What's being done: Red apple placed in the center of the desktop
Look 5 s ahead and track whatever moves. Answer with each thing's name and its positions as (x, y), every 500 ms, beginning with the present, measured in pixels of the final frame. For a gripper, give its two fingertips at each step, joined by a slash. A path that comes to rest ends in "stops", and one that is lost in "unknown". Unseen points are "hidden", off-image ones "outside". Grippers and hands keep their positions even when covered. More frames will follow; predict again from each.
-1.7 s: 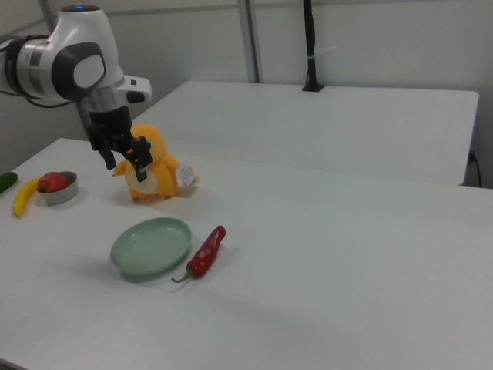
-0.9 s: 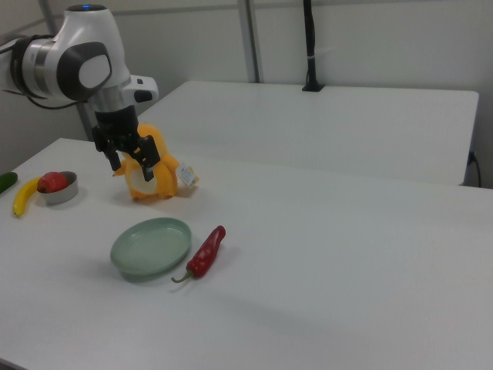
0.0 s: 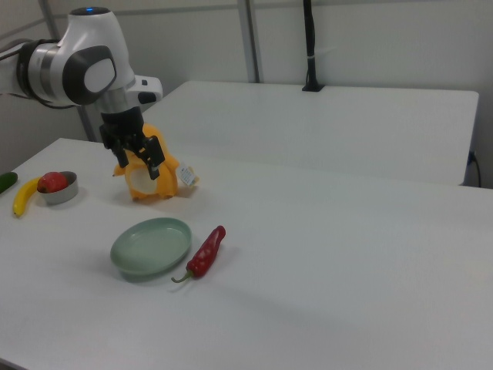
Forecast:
red apple: (52, 185) (52, 185) (52, 185) (52, 185) (52, 185) (52, 185) (54, 185) (56, 176) (59, 161) (60, 130) (62, 97)
gripper: (154, 177)/(125, 167) (152, 162)/(125, 151) (102, 148)/(75, 138) (63, 164)/(37, 157) (65, 177)/(41, 172) (62, 179)/(37, 174) (64, 183)/(41, 181) (64, 183)/(45, 182) (65, 165)/(46, 163) (69, 121)/(49, 118) (68, 96)/(47, 90)

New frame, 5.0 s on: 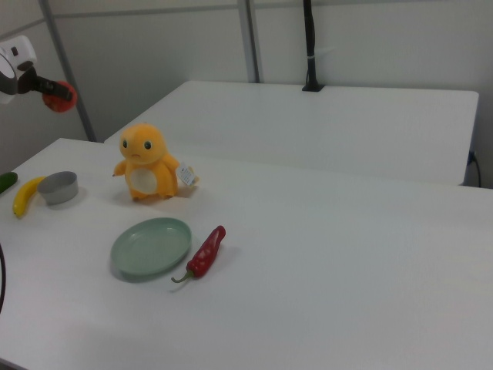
red apple: (60, 96) (98, 110) (140, 127) (187, 164) (212, 213) (227, 238) (234, 242) (241, 247) (242, 251) (240, 255) (239, 258)
gripper: (67, 96)/(47, 91) (102, 102)/(83, 98) (150, 124)/(129, 121) (208, 162)/(184, 158) (230, 214)/(206, 207) (247, 244)/(224, 236) (255, 248)/(232, 240) (256, 248)/(233, 240) (257, 248)/(232, 239) (258, 247)/(229, 237) (259, 245)/(230, 234)

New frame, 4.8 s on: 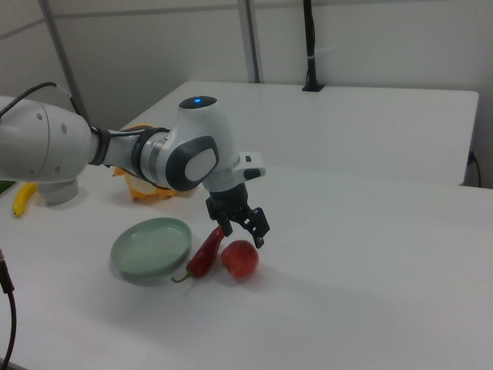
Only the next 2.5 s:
gripper: (259, 246)/(230, 235) (262, 234)/(234, 223) (240, 197)/(212, 185) (182, 168)/(151, 158) (127, 161)/(97, 153) (130, 170)/(102, 161)

